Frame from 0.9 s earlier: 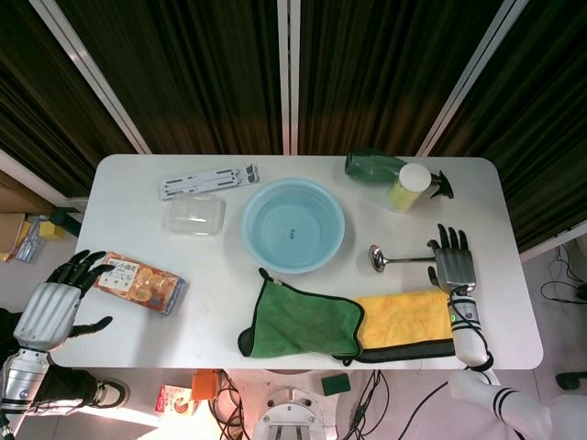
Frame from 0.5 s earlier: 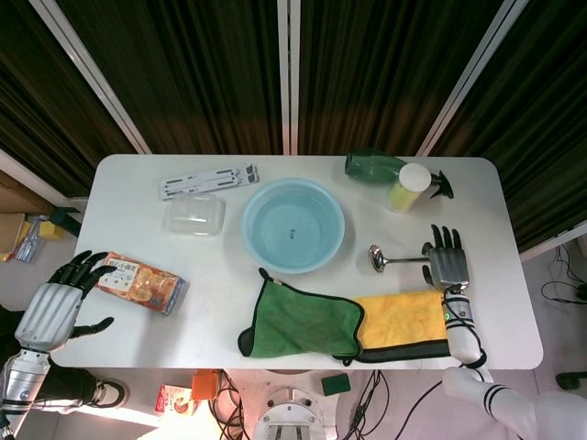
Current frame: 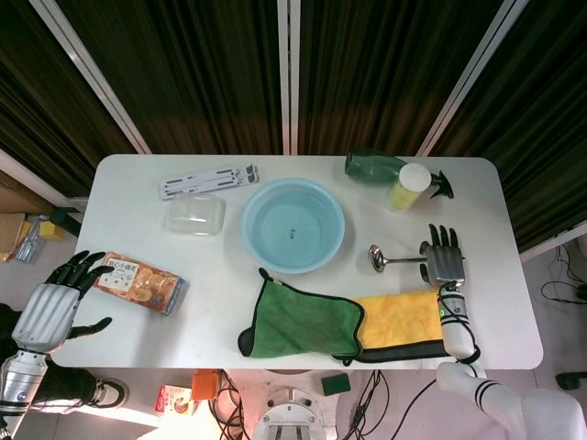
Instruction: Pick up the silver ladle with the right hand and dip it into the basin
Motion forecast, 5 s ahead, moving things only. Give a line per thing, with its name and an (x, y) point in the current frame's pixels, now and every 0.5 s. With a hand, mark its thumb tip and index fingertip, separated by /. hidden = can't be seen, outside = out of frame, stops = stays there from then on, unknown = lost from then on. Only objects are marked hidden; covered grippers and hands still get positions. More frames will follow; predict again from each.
silver ladle: (415, 259) (415, 259) (416, 259) (416, 257) (414, 254) (408, 252) (405, 249) (388, 240) (345, 212) (329, 216) (317, 220)
right robot hand: (422, 264)/(421, 252) (423, 263)/(423, 255) (422, 263)/(423, 256) (423, 262)/(423, 257) (421, 260)/(422, 255) (415, 259)/(417, 253) (414, 258)/(415, 253) (399, 249)/(400, 245) (360, 219)/(361, 213) (340, 220)/(338, 212) (326, 223)/(323, 214)

